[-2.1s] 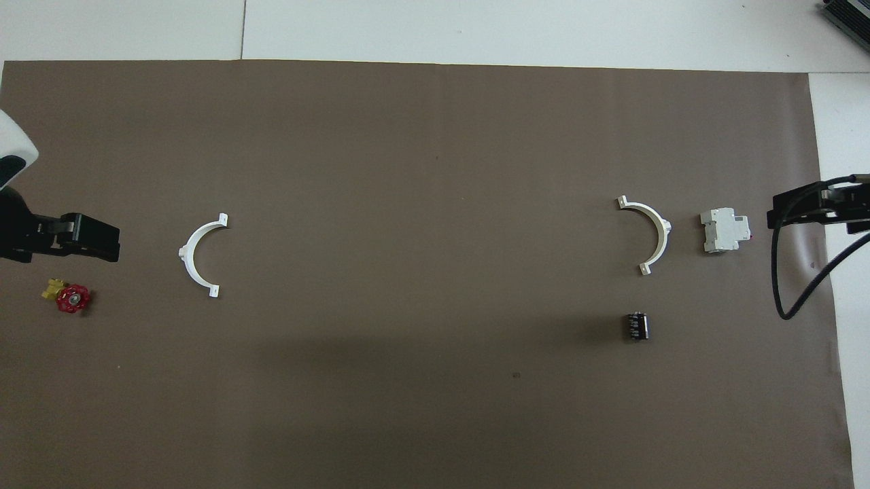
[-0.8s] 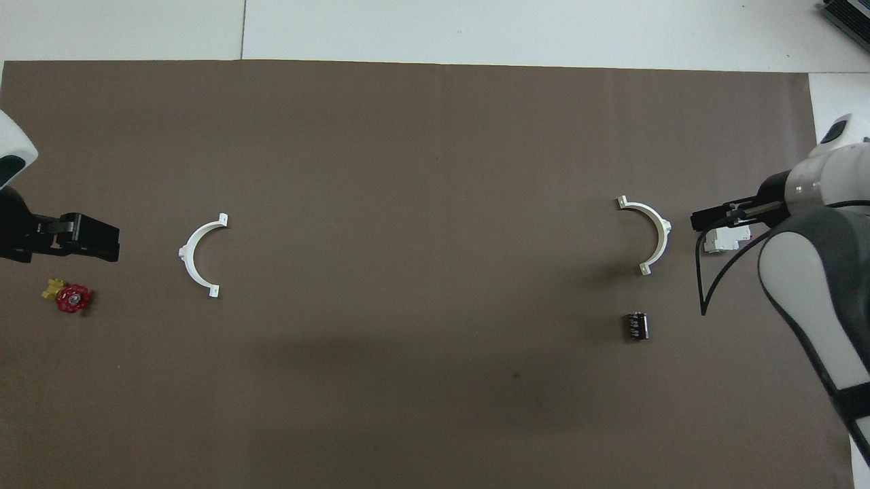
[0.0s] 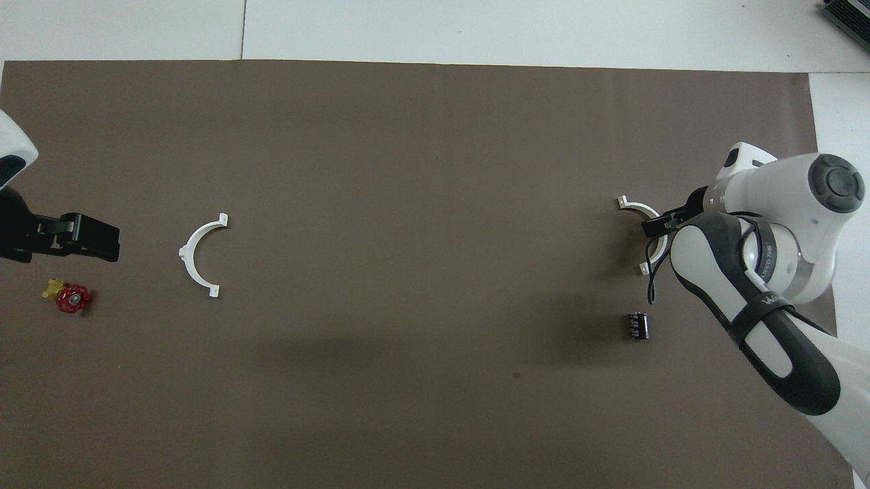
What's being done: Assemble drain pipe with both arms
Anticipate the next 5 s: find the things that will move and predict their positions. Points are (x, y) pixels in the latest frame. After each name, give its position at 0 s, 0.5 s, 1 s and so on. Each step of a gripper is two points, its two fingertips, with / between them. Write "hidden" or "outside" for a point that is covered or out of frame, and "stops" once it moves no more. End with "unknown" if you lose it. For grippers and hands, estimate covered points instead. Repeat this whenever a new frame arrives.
white half-ring pipe clamp: (647, 235) (648, 236) (647, 213) (596, 201) (498, 220) (440, 241) (425, 256) (424, 264) stops
robot's right gripper: (683, 211)/(645, 227) (671, 221)/(661, 226) (669, 204)/(660, 207) (617, 199)/(606, 199) (521, 223)/(510, 222) (452, 249)/(441, 247) (442, 258)/(432, 257) (442, 262)/(432, 262) (443, 264)/(433, 264) (461, 256)/(423, 254) (607, 199)/(552, 191)

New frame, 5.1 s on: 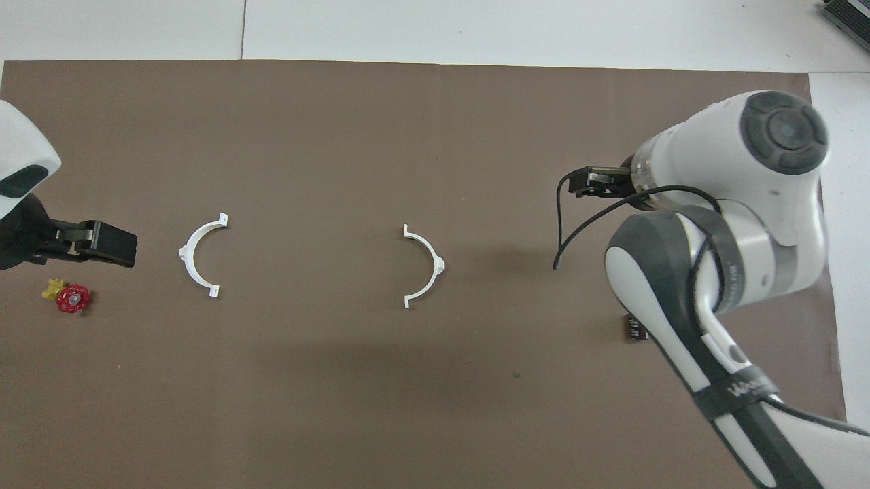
white half-ring pipe clamp: (203, 255) (203, 255) (203, 255) (203, 255) (203, 255) (204, 255) (211, 254) (276, 243) (348, 246) (385, 265) (381, 265)
robot's left gripper: (121, 255)/(37, 253) (126, 240)/(46, 240) (165, 225)/(105, 229) (173, 220)/(119, 227) (203, 233)/(155, 243) (206, 239)/(158, 249) (201, 244)/(182, 247) (241, 230)/(229, 233) (343, 245)/(332, 248) (367, 262)/(357, 265) (364, 264)/(354, 266)
robot's right gripper: (637, 197)/(580, 190) (702, 198)/(642, 194) (701, 199)/(642, 195) (701, 199)/(641, 195) (708, 199)/(648, 194) (714, 205)/(654, 199) (776, 233)/(708, 227) (840, 256)/(764, 251) stops

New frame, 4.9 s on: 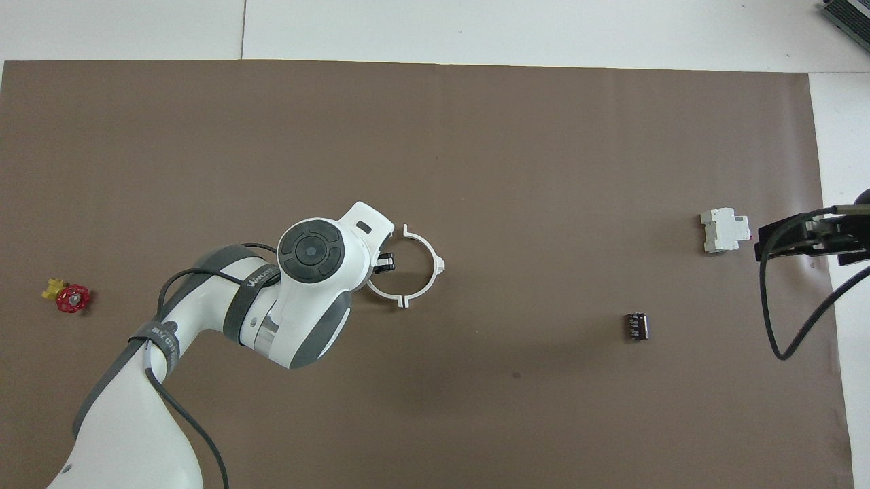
robot's left gripper: (365, 265)/(355, 267) (362, 264)/(352, 266) (360, 263)/(350, 264) (366, 265)/(356, 266) (374, 267)/(364, 269) (376, 267)/(366, 268) (378, 265)/(366, 266) (373, 258)/(326, 266) (222, 238)/(159, 240) (94, 242)/(27, 236) (65, 227)/outside
robot's right gripper: (842, 255)/(763, 252) (843, 256)/(765, 252) (843, 256)/(764, 252) (843, 242)/(765, 238) (843, 235)/(765, 231) stops

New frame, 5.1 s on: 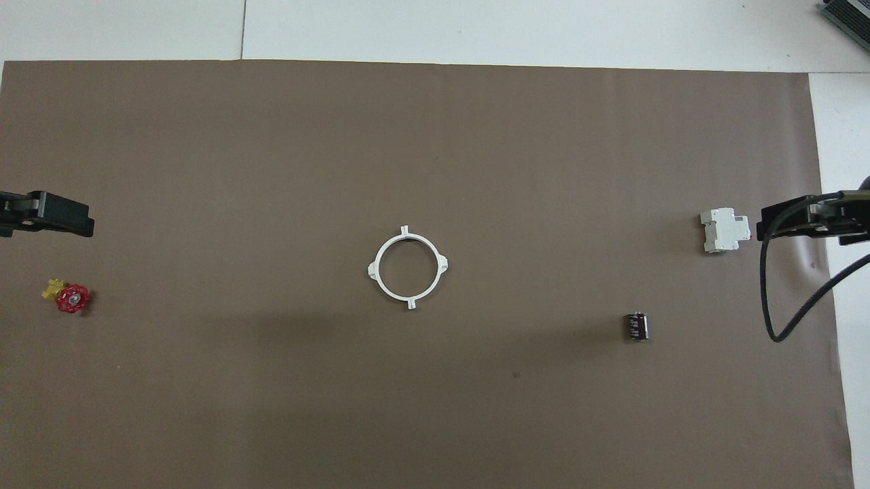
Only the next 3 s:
robot's left gripper: (77, 225)/outside (96, 228)/(18, 231) (115, 236)/(36, 244) (99, 251)/(18, 257) (106, 252)/(25, 256) (100, 251)/(19, 256) (97, 250)/(15, 256)

